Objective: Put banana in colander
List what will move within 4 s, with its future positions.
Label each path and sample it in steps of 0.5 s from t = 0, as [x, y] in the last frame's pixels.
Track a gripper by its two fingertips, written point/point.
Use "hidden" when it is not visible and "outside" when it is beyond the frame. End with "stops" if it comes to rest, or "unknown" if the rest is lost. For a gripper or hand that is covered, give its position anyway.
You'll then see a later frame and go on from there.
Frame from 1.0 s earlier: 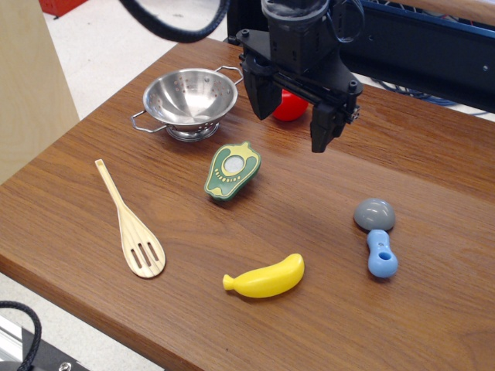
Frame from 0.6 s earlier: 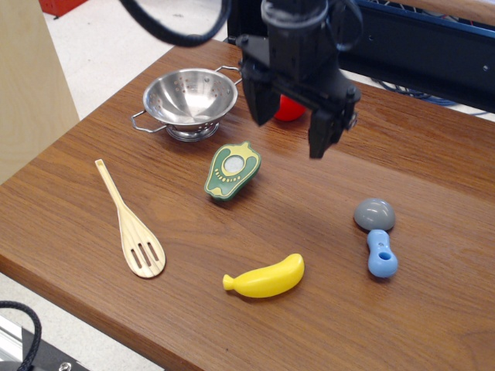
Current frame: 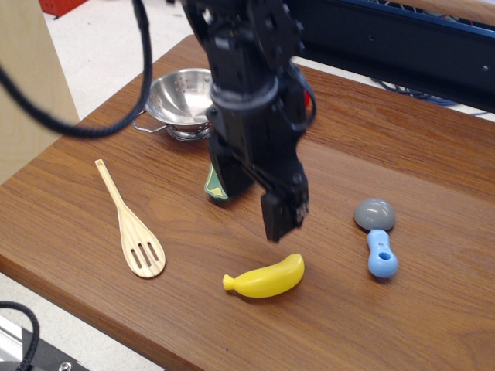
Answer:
yellow toy banana: [266, 279] [266, 279] [266, 279] [264, 255] [248, 126] [227, 95] [200, 77] [197, 100] [198, 106]
black robot gripper: [231, 196]/[275, 240] [225, 241]/[266, 294] [242, 268]/[284, 320] [252, 254]/[277, 279] [237, 130]/[268, 141] [214, 101]/[245, 108] [187, 86]/[217, 90] [181, 97]/[233, 103] [219, 86]/[277, 99]

